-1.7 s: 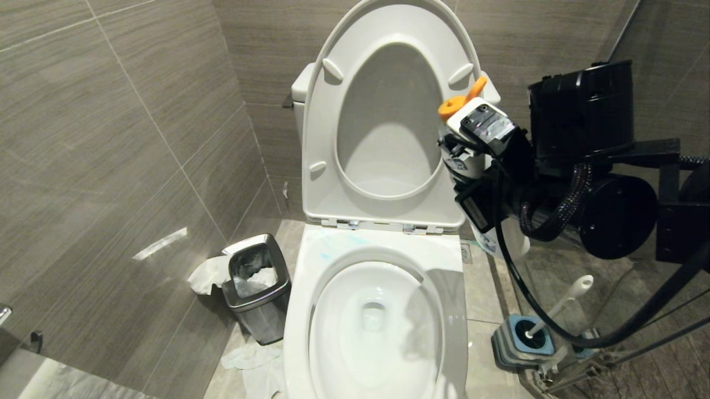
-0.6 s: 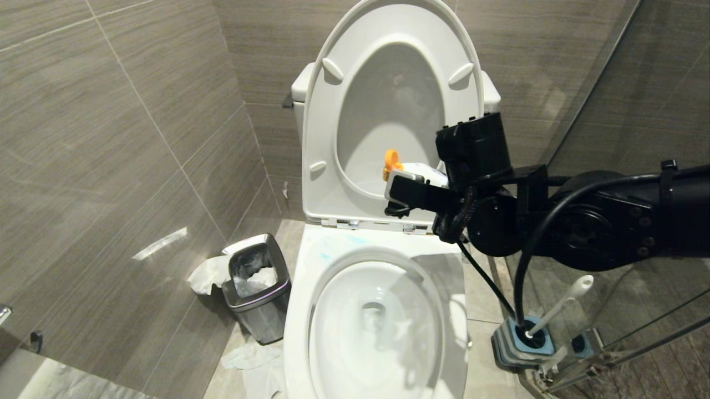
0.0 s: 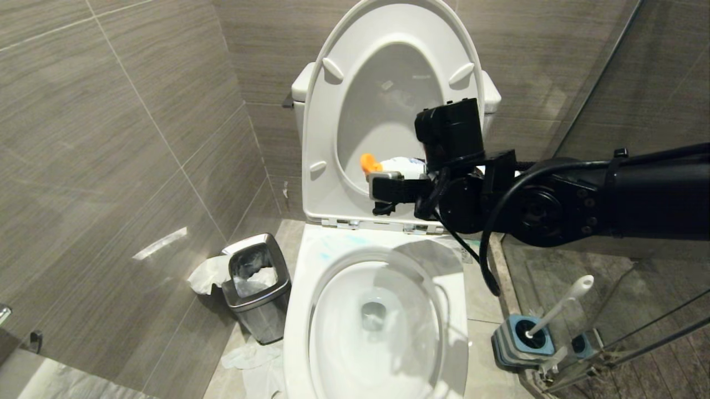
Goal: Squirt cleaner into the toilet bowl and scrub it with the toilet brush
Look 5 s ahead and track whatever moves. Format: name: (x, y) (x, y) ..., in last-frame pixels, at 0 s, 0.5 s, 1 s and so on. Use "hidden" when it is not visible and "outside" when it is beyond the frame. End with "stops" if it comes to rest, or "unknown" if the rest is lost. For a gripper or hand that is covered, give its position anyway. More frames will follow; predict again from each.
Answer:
white cleaner bottle with orange cap: (450, 181) (455, 175) (457, 167) (459, 153) (459, 150) (446, 160) (443, 173) (441, 181) (436, 186) (426, 186) (452, 180)
robot's right gripper: (437, 174) (441, 175) (446, 170) (447, 158) (448, 155) (434, 165) (432, 175) (430, 175) (435, 174) (416, 178) (451, 165)

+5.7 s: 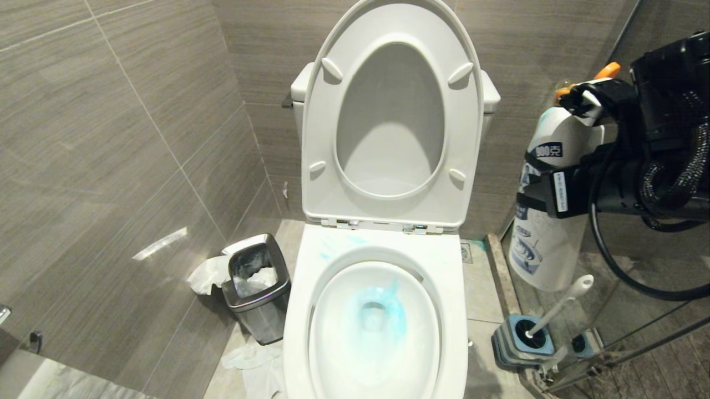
white cleaner bottle with orange cap: (556, 194) (580, 170) (587, 164) (589, 175) (581, 172) (568, 181) (565, 189) (559, 192) (547, 200) (536, 197) (528, 195)
toilet brush with white handle: (550, 316) (550, 316) (550, 316) (550, 316) (550, 316) (550, 316) (550, 316) (554, 312) (565, 301) (578, 292) (593, 285)
robot's right gripper: (555, 182) (586, 161) (609, 150) (603, 169) (586, 170) (574, 180) (573, 188) (565, 192) (553, 196) (544, 192) (530, 191)

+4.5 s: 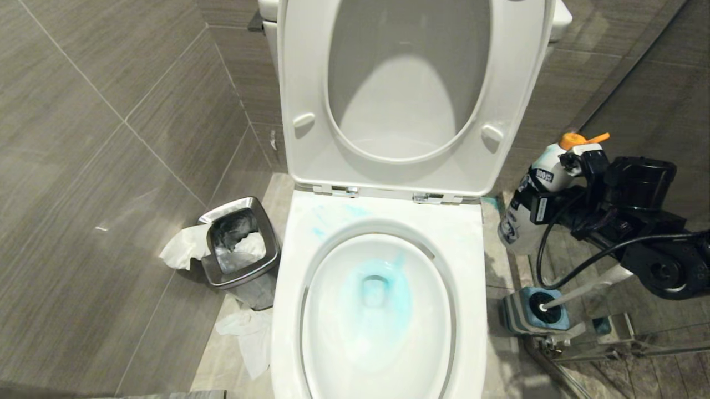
white cleaner bottle with orange cap: (537, 197) (528, 195) (521, 193) hidden hidden hidden hidden hidden hidden hidden hidden
toilet brush with white handle: (577, 293) (592, 286) (610, 279) (628, 273) (640, 272) stops
robot's right gripper: (545, 192) (532, 191) (517, 181) (511, 177) (506, 165) (494, 167) (490, 172) (490, 172) (490, 171) (490, 172) (490, 182)

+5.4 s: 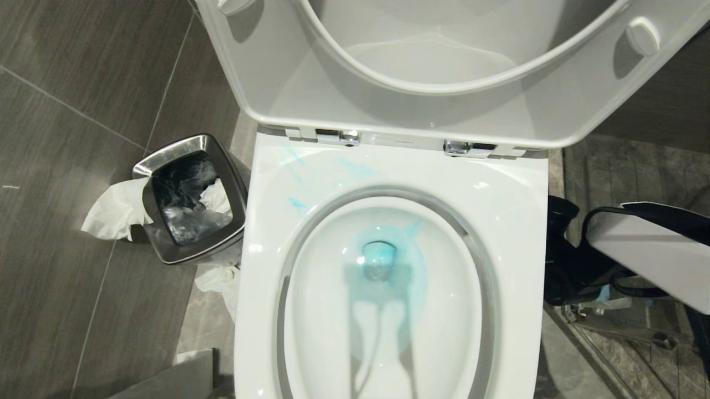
robot's right gripper: (494, 201) (516, 213) (532, 217) (568, 232) (645, 199) outside outside outside (683, 370) (656, 345) (654, 325)

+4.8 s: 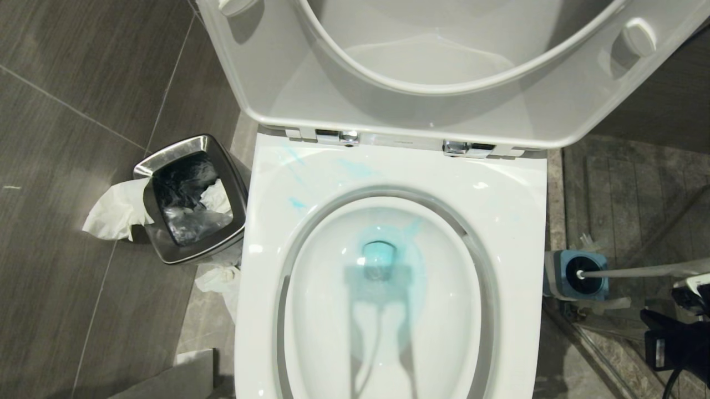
robot's right gripper: (656, 327) (654, 324) (659, 305) (676, 294) (679, 283) (683, 274) (679, 269) (672, 271) (666, 256) (667, 259) (678, 270)

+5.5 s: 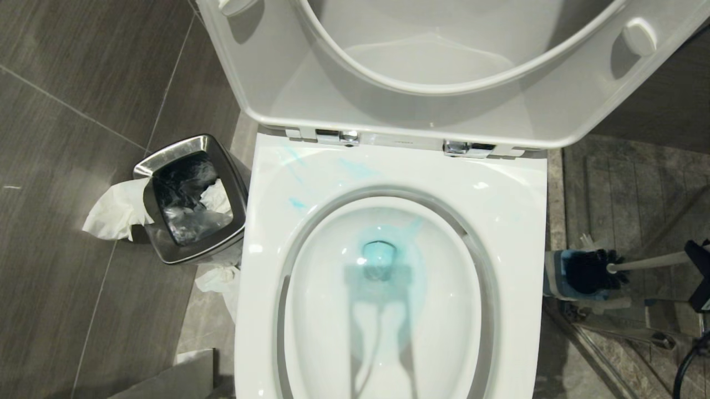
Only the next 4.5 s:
white cleaner bottle with orange cap: hidden hidden hidden hidden hidden (477, 213) (472, 223) (463, 240) (457, 258) (452, 275)
toilet brush with white handle: (648, 263) (657, 251) (661, 234) (664, 211) (669, 190) (674, 171) (670, 159) (664, 179) (650, 188) (617, 176)
robot's right gripper: outside outside outside (616, 40) outside outside outside outside outside outside

